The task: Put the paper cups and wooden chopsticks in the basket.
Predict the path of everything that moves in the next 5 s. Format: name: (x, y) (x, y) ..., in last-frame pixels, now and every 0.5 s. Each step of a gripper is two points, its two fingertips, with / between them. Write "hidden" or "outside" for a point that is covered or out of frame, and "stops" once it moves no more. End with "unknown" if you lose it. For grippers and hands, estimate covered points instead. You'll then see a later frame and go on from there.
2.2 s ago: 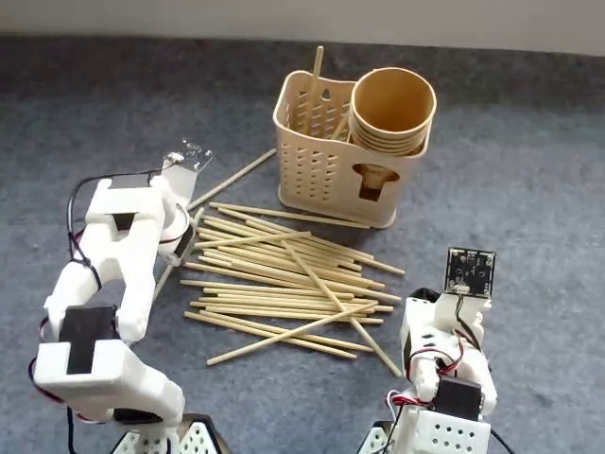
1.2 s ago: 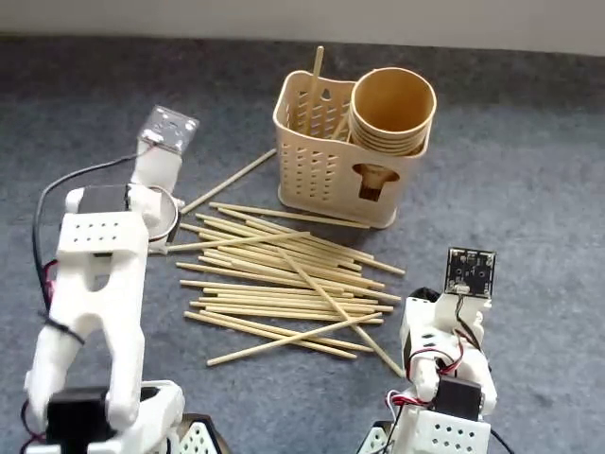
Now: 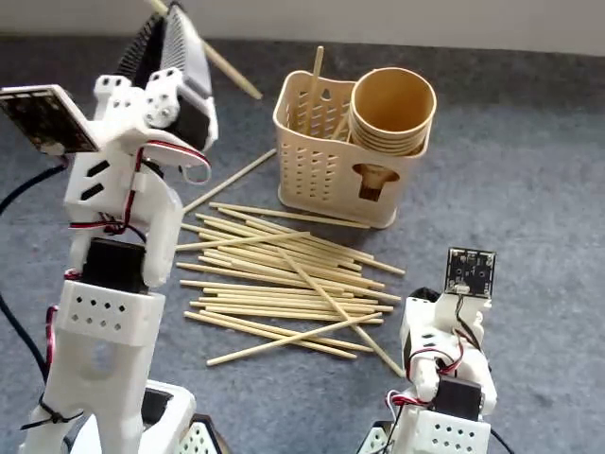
wooden chopstick: (197, 39) (234, 77) (271, 115) (287, 131) (287, 131) (306, 116) stops
wooden chopstick: (216, 189) (216, 189) (216, 189) (216, 189) (216, 189) (216, 189) (216, 189) (190, 193) (163, 197) (148, 204) (151, 217)
left gripper: (161, 12)/(175, 6) (206, 38)/(227, 37) (251, 64)/(278, 68) (227, 114)/(255, 119) (155, 182)/(181, 183) (159, 219)/(183, 227) (171, 205)/(191, 218) (156, 208)/(171, 217) (141, 210)/(150, 216) (130, 214)/(140, 219) (127, 219)/(144, 226)

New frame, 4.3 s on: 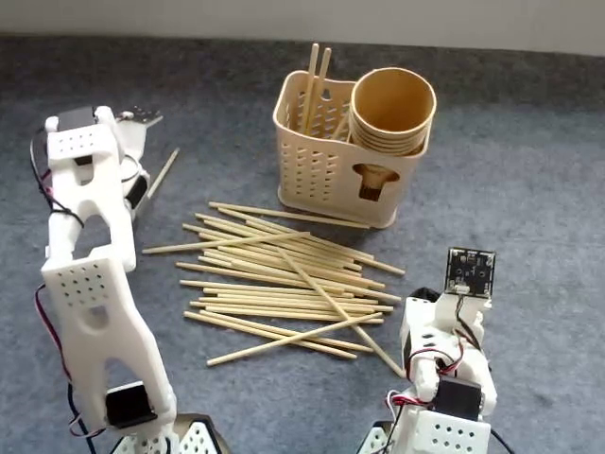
wooden chopstick: (147, 200) (150, 212) (153, 224) (153, 224) hidden (136, 199) (141, 188) (183, 145) (241, 94) (276, 66) (291, 79)
left gripper: (131, 212)/(138, 216) (128, 217)/(142, 223) (125, 222)/(147, 231) (141, 217)/(161, 225) (142, 203)/(158, 210) (136, 190)/(143, 193) (145, 163)/(152, 166) (178, 94)/(186, 95) (217, 16)/(227, 16) (248, 0)/(258, 0) (262, 0)/(283, 0)

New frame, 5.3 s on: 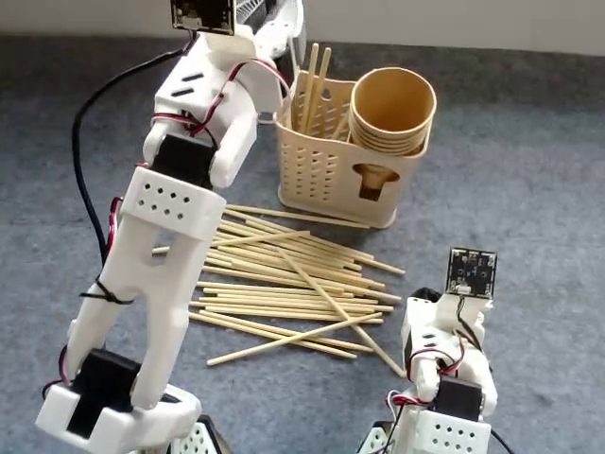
wooden chopstick: (298, 93) (301, 108) (302, 117) stops
wooden chopstick: (311, 118) (326, 124) (335, 127) stops
left gripper: (268, 0)/(297, 0) (225, 73)/(254, 73) (176, 145)/(205, 144) (132, 205)/(160, 200) (121, 260)/(147, 256) (126, 309)/(151, 309) stops
right gripper: (422, 291)/(431, 292) (422, 291)/(431, 292) (422, 291)/(431, 292) (422, 291)/(431, 292) (424, 285)/(433, 286) (422, 280)/(431, 279) (403, 287)/(413, 284) (372, 299)/(385, 290) (342, 318)/(354, 305) (312, 337)/(324, 319) (295, 348)/(304, 331)

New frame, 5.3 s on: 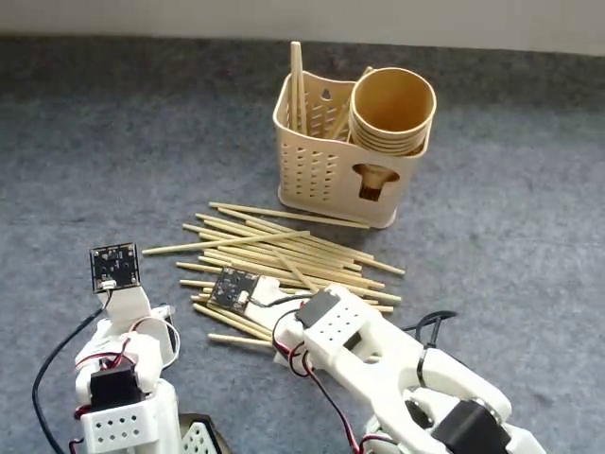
wooden chopstick: (294, 315) (294, 310) (291, 321) (291, 329) (294, 316) (297, 253) (301, 159) (306, 64) (312, 100) (317, 135) (320, 151)
wooden chopstick: (299, 348) (312, 326) (307, 384) stops
wooden chopstick: (275, 340) (289, 316) (283, 341) (281, 347) stops
wooden chopstick: (288, 340) (299, 317) (297, 341) (297, 347) stops
right gripper: (297, 347)/(302, 338) (308, 326)/(314, 319) (302, 340)/(313, 321) (302, 338)/(311, 323) (302, 326)/(308, 319) (308, 275)/(317, 270) (305, 190)/(317, 186) (302, 105)/(318, 98) (308, 107)/(326, 99) (313, 109)/(335, 100) (314, 156)/(336, 146)

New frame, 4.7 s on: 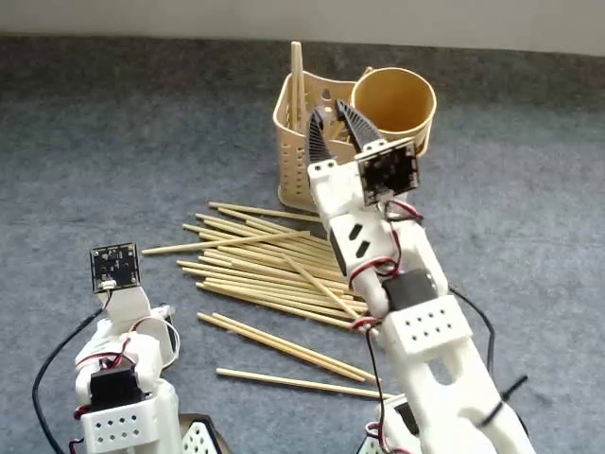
wooden chopstick: (351, 311) (351, 311) (351, 311) (351, 311) (351, 311) (350, 309) (345, 296) (341, 283) (333, 244) (319, 166) (309, 95)
right gripper: (315, 110)/(338, 100) (313, 187)/(335, 176) (311, 263)/(331, 252) (312, 293)/(330, 283) (315, 292)/(329, 283) (318, 288)/(329, 282) (321, 279)/(331, 273) (324, 270)/(333, 264) (317, 224)/(327, 219) (293, 123)/(307, 118) (304, 53)/(324, 43)

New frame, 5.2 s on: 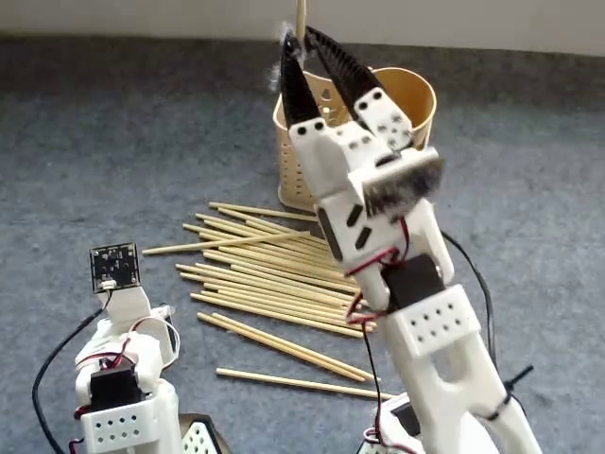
wooden chopstick: (301, 68) (316, 112) (303, 126) stops
wooden chopstick: (277, 315) (277, 315) (277, 315) (277, 315) (277, 315) (277, 315) (276, 316) (276, 319) (284, 329) (282, 294) (268, 253)
right gripper: (289, 34)/(307, 28) (299, 45)/(326, 31) (284, 142)/(308, 123) (279, 224)/(298, 206) (275, 306)/(288, 288) (271, 321)/(283, 304) (277, 323)/(286, 308) (277, 324)/(285, 313) (282, 332)/(286, 326) (285, 302)/(291, 296) (284, 274)/(291, 270)

